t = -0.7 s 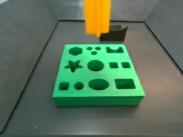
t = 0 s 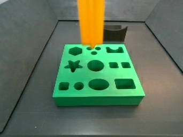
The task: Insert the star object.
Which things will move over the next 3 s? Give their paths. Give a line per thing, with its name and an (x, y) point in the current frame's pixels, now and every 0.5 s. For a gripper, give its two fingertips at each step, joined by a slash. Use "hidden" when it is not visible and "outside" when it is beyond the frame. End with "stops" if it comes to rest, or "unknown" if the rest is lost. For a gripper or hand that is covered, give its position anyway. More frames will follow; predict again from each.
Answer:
orange star-shaped peg: (91, 17) (77, 36) (74, 39) (72, 41) (71, 46) (72, 53) (73, 57)
robot gripper: outside (67, 9)/(85, 9) (64, 12)/(82, 12) (61, 15)/(79, 15) (61, 20)/(79, 21) (64, 29)/(80, 30) (65, 35)/(80, 35)

